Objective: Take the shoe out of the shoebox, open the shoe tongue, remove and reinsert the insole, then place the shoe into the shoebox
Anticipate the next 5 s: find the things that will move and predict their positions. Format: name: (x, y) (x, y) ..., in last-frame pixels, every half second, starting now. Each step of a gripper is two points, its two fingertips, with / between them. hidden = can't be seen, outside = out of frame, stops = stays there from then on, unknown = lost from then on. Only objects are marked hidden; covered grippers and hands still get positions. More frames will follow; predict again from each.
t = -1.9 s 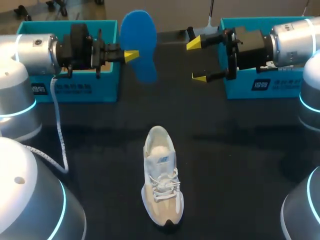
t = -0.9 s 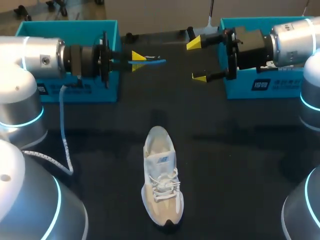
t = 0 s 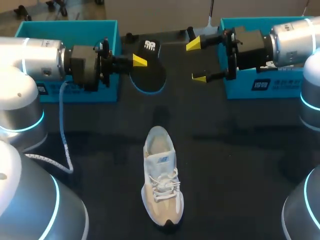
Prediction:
black and blue insole: (149, 68) (153, 70) (155, 71) (157, 72) (157, 73) (159, 72) (158, 71) (158, 71) (159, 71) (163, 71) (168, 72)
robot's left gripper: (146, 65)/(146, 66) (151, 66)/(151, 68) (153, 69)/(153, 70) (155, 70)/(155, 71) (155, 70)/(155, 71) (157, 70)/(157, 71) (157, 69)/(157, 70) (157, 69)/(157, 70) (157, 69)/(157, 70) (150, 66)/(150, 78) (137, 62)/(136, 86)
robot's right gripper: (187, 50)/(192, 75) (176, 57)/(181, 83) (170, 62)/(176, 86) (159, 67)/(165, 86) (158, 75)/(161, 84) (156, 77)/(159, 84) (157, 78)/(159, 83) (158, 79)/(159, 83) (158, 80)/(159, 81) (163, 78)/(163, 79) (168, 80)/(168, 81)

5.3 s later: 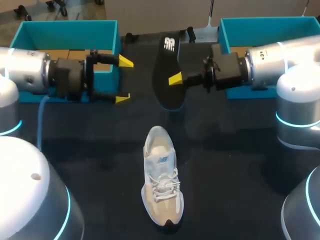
black and blue insole: (169, 74) (172, 74) (176, 75) (179, 78) (180, 82) (175, 89) (170, 95) (167, 98) (165, 100) (163, 102) (162, 103)
robot's left gripper: (133, 66)/(130, 94) (126, 70)/(118, 101) (128, 69)/(118, 99) (123, 91)/(117, 120) (121, 103)/(118, 133) (120, 121)/(119, 146) (126, 123)/(124, 147) (130, 129)/(127, 151) (135, 133)/(131, 155) (137, 135)/(133, 156) (140, 137)/(138, 159)
robot's right gripper: (169, 83)/(169, 84) (172, 86)/(172, 87) (172, 86)/(173, 86) (179, 94)/(180, 94) (178, 96)/(178, 96) (169, 106)/(169, 106) (168, 108)/(168, 108) (165, 112)/(165, 112) (163, 114)/(163, 114) (162, 115)/(162, 115) (159, 118)/(159, 118)

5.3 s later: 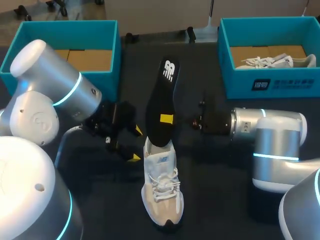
black and blue insole: (162, 104) (158, 105) (157, 107) (159, 108) (159, 109) (160, 114) (161, 119) (161, 124) (162, 128) (161, 131) (159, 135)
robot's right gripper: (160, 119)/(160, 119) (157, 119)/(157, 119) (156, 123)/(156, 122) (158, 125)/(158, 124) (158, 125)/(158, 125) (160, 128)/(160, 128) (160, 134)/(160, 133) (160, 140)/(160, 139) (161, 143)/(161, 143) (160, 147)/(160, 147) (158, 152)/(158, 152)

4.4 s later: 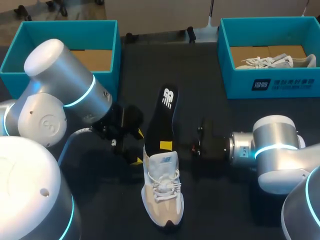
black and blue insole: (162, 130) (159, 135) (158, 134) (155, 132) (156, 130) (156, 130) (156, 133) (158, 141) (159, 145) stops
robot's right gripper: (160, 146)/(160, 146) (158, 152)/(158, 152) (157, 152)/(158, 152) (156, 150)/(156, 149) (154, 146)/(155, 145) (152, 137)/(152, 136) (150, 132)/(150, 132) (152, 143)/(152, 143) (156, 151)/(156, 151) (153, 149)/(153, 147) (153, 137)/(153, 137)

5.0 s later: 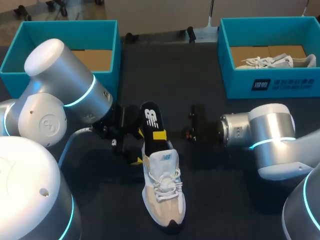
black and blue insole: (157, 146) (158, 152) (159, 158) (159, 158) (159, 158) (161, 164) (162, 166) (162, 166) (162, 170) (163, 176) (163, 175)
robot's right gripper: (153, 137)/(153, 137) (154, 143)/(154, 143) (156, 150)/(156, 150) (151, 146)/(150, 144) (149, 136)/(149, 136) (152, 144)/(152, 144) (153, 149)/(153, 148) (149, 142)/(150, 140) (151, 143)/(151, 143) (152, 151)/(152, 150) (149, 143)/(150, 142)

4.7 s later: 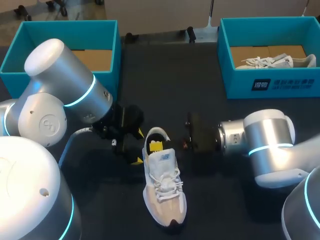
robot's left gripper: (141, 140)/(140, 162) (141, 140)/(140, 162) (141, 140)/(140, 162) (139, 138)/(139, 160) (137, 138)/(137, 160) (129, 137)/(129, 158) (111, 129)/(111, 150) (89, 112)/(85, 133) (64, 86)/(54, 106) (64, 82)/(52, 99) (64, 82)/(52, 100)
robot's right gripper: (150, 148)/(150, 147) (150, 143)/(150, 143) (151, 150)/(151, 150) (151, 143)/(152, 142) (155, 138)/(157, 137) (162, 136)/(166, 135) (166, 122)/(174, 124) (164, 106)/(174, 109) (154, 102)/(156, 102) (145, 105)/(145, 105) (138, 109)/(138, 109)

